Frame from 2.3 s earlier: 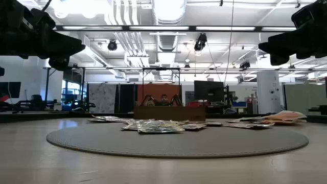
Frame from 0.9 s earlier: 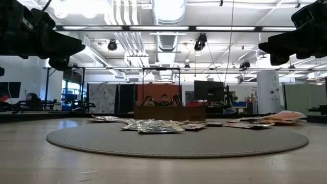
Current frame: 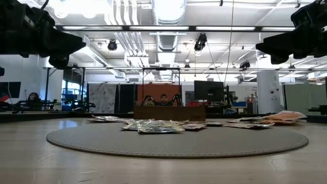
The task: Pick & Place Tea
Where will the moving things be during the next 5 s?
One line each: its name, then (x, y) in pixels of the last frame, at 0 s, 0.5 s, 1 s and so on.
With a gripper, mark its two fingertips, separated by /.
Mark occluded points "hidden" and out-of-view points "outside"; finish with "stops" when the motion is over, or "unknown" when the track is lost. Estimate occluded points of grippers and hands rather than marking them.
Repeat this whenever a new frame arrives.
orange and white tea packet: (284, 116) (284, 116) (284, 116) (284, 116) (284, 116) (284, 116) (283, 116) (280, 117) (278, 117) (271, 108) (254, 95)
robot's left gripper: (85, 51)/(83, 47) (84, 22)/(81, 14) (85, 22)/(82, 15) (86, 27)/(84, 19) (88, 41)/(88, 33) (89, 49)/(89, 42) stops
robot's right gripper: (262, 43)/(256, 47) (251, 40)/(251, 51) (246, 44)/(247, 55) (237, 73)/(243, 77) (267, 98)/(272, 99) (285, 106)/(287, 105) (286, 108)/(287, 112) (283, 109)/(285, 116) (283, 111)/(283, 112) (272, 95)/(272, 95) (258, 83)/(258, 83)

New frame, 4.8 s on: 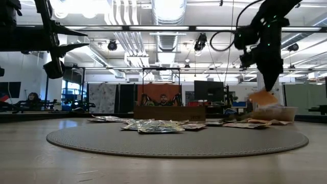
orange and white tea packet: (263, 98) (242, 89) (202, 74) (176, 62) (160, 52) (158, 46) (155, 40) (160, 42) (163, 44) (163, 47) (162, 47)
robot's left gripper: (90, 50)/(90, 43) (90, 47)/(89, 40) (93, 57)/(94, 50) (100, 59)/(103, 48) (113, 49)/(113, 39) (132, 49)/(132, 40) (151, 40)/(151, 31) (153, 38)/(152, 29) (152, 38)/(152, 29) (152, 42)/(152, 32) (152, 46)/(152, 36)
robot's right gripper: (267, 90)/(267, 90) (245, 78)/(245, 78) (207, 62)/(207, 62) (178, 51)/(178, 51) (158, 36)/(158, 36) (154, 29)/(154, 29) (156, 28)/(156, 28) (157, 30)/(157, 30) (157, 30)/(157, 30) (162, 35)/(162, 35) (159, 33)/(159, 33)

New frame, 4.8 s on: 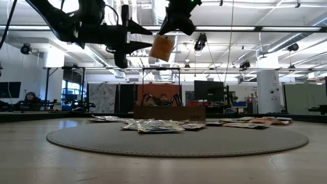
orange and white tea packet: (162, 48) (162, 47) (165, 52) (167, 58) (167, 61) (167, 61) (167, 61) (167, 60) (159, 57) (157, 74) (156, 97)
robot's left gripper: (151, 45)/(152, 35) (152, 45)/(152, 36) (152, 47)/(152, 38) (151, 50)/(152, 41) (151, 51)/(152, 41) (151, 51)/(152, 42) (151, 51)/(152, 42) (151, 53)/(152, 44) (151, 52)/(152, 44) (151, 54)/(152, 45) (139, 81)/(144, 72)
robot's right gripper: (160, 34)/(160, 34) (160, 34)/(160, 34) (163, 39)/(163, 39) (165, 46)/(165, 46) (166, 48)/(166, 48) (165, 48)/(165, 48) (165, 48)/(165, 48) (165, 48)/(165, 48) (158, 38)/(158, 38) (154, 33)/(154, 33) (167, 81)/(168, 81)

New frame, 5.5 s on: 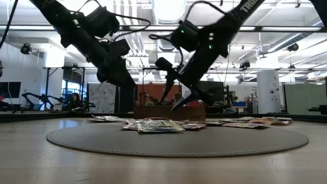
orange and white tea packet: (156, 120) (151, 120) (149, 120) (151, 119) (155, 117) (153, 117) (151, 117) (150, 104) (147, 96) stops
round grey placemat: (177, 140) (175, 139) (169, 137) stops
robot's left gripper: (132, 89)/(134, 86) (139, 99)/(140, 100) (138, 108)/(140, 110) (138, 119)/(139, 121) (140, 120)/(142, 120) (144, 117)/(147, 117) (144, 117)/(147, 116) (142, 99)/(145, 96) (131, 66)/(136, 61) (126, 67)/(131, 62) (123, 69)/(128, 65)
robot's right gripper: (160, 103)/(170, 111) (150, 112)/(160, 122) (153, 110)/(162, 119) (153, 110)/(163, 119) (156, 112)/(166, 121) (154, 112)/(159, 117) (153, 114)/(155, 115) (152, 101)/(152, 101) (159, 82)/(159, 82) (146, 90)/(146, 90) (148, 91)/(148, 91)

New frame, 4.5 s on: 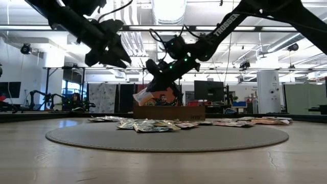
orange and white tea packet: (143, 97) (145, 97) (146, 99) (146, 102) (146, 106) (146, 107) (146, 107) (146, 107) (146, 107) (146, 106) (147, 104)
robot's left gripper: (126, 67)/(131, 62) (123, 69)/(128, 65) (123, 69)/(128, 65) (123, 69)/(128, 65) (123, 68)/(129, 64) (114, 83)/(120, 80) (127, 77)/(131, 74) (145, 88)/(147, 90) (143, 96)/(144, 98) (143, 101)/(143, 103) (149, 100)/(149, 100)
robot's right gripper: (146, 90)/(146, 90) (148, 91)/(148, 91) (146, 91)/(147, 91) (146, 90)/(149, 93) (150, 88)/(155, 93) (151, 91)/(153, 90) (161, 87)/(164, 87) (185, 77)/(188, 77) (192, 80)/(195, 81) stops

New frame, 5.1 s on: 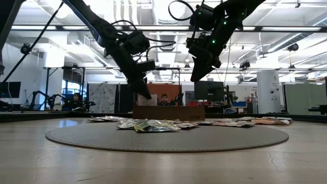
pale tea packet: (248, 119) (248, 119) (248, 119) (248, 119) (248, 119) (248, 119) (248, 119) (247, 119) (238, 119) (230, 119) (227, 119)
robot's left gripper: (150, 98)/(150, 98) (146, 98)/(146, 98) (148, 95)/(148, 97) (149, 96)/(149, 98) (154, 71)/(155, 73) (157, 60)/(159, 58) (156, 61)/(158, 59) (155, 62)/(157, 60) (146, 57)/(147, 55) (142, 52)/(144, 50) (141, 53)/(142, 51)
robot's right gripper: (192, 81)/(194, 82) (191, 81)/(194, 82) (191, 81)/(194, 82) (192, 82)/(195, 82) (226, 102)/(231, 101) (255, 113)/(259, 112) (261, 117)/(266, 115) (257, 119)/(264, 118) (250, 122)/(257, 121) (235, 113)/(241, 113) (236, 121)/(243, 120)

